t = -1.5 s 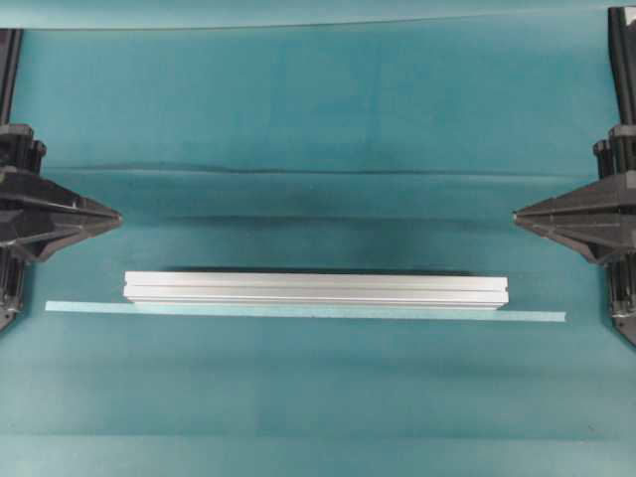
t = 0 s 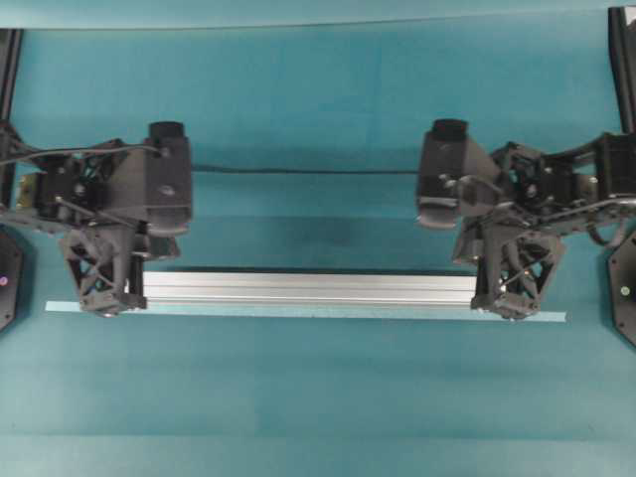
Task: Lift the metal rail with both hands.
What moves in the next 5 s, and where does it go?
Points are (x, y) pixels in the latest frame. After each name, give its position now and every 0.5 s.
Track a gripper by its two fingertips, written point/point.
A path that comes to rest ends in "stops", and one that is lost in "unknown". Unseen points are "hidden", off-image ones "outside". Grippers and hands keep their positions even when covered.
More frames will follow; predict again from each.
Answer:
silver metal rail: (316, 289) (316, 289) (316, 289) (316, 289) (316, 289) (316, 289) (316, 289) (316, 289) (316, 289) (318, 288) (316, 273)
robot's left gripper: (194, 255)/(194, 255) (201, 255)/(201, 255) (196, 228)/(196, 293) (203, 237)/(202, 304) (214, 246)/(213, 311) (226, 256)/(225, 317) (229, 263)/(228, 322) (227, 275)/(226, 309) (227, 283)/(226, 305) (228, 282)/(228, 304) (219, 265)/(219, 289)
robot's right gripper: (452, 265)/(452, 262) (442, 269)/(443, 266) (436, 298)/(440, 231) (427, 305)/(430, 240) (414, 323)/(415, 260) (415, 328)/(416, 267) (410, 330)/(411, 271) (411, 311)/(413, 285) (413, 310)/(415, 286) (416, 310)/(417, 285) (423, 295)/(425, 268)

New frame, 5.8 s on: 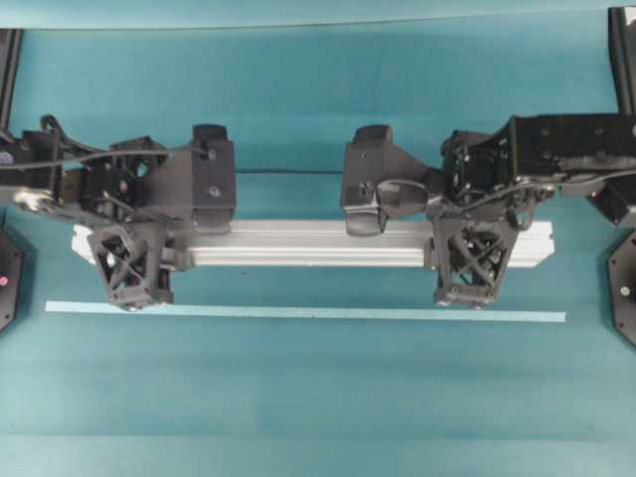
silver metal rail: (313, 243) (312, 221) (306, 200) (302, 177) (302, 172) (308, 189) (314, 224) (313, 250) (311, 264) (314, 270) (314, 284)
robot's left gripper: (206, 235)/(207, 262) (200, 215)/(201, 244) (194, 191)/(195, 223) (189, 167)/(190, 201) (186, 165)/(187, 200) (195, 179)/(197, 212) (208, 218)/(209, 247) (214, 240)/(215, 266) (219, 253)/(220, 277) (224, 260)/(225, 283) (227, 273)/(228, 296)
robot's right gripper: (434, 268)/(436, 238) (443, 249)/(445, 217) (447, 233)/(449, 198) (448, 215)/(450, 177) (442, 214)/(444, 175) (446, 224)/(448, 188) (431, 257)/(432, 225) (414, 278)/(416, 250) (406, 288)/(407, 262) (405, 294)/(407, 268) (403, 308)/(404, 283)

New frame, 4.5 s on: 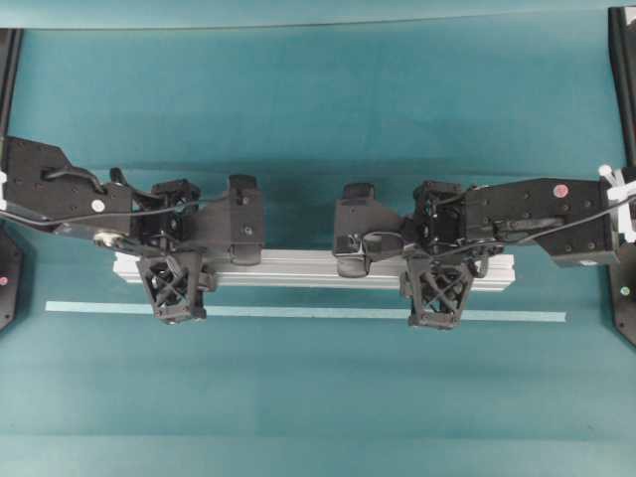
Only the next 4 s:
silver metal rail: (314, 269) (314, 284) stops
robot's left gripper: (224, 260)/(225, 283) (227, 273)/(228, 296) (232, 278)/(232, 300) (233, 281)/(233, 303) (233, 282)/(233, 304) (231, 284)/(231, 307) (230, 268)/(229, 328) (223, 243)/(219, 312) (209, 223)/(204, 297)
robot's right gripper: (405, 293)/(407, 267) (403, 308)/(404, 282) (403, 312)/(404, 287) (401, 312)/(403, 287) (401, 313)/(403, 288) (402, 332)/(405, 277) (399, 325)/(403, 269) (398, 305)/(402, 243) (422, 280)/(425, 212)

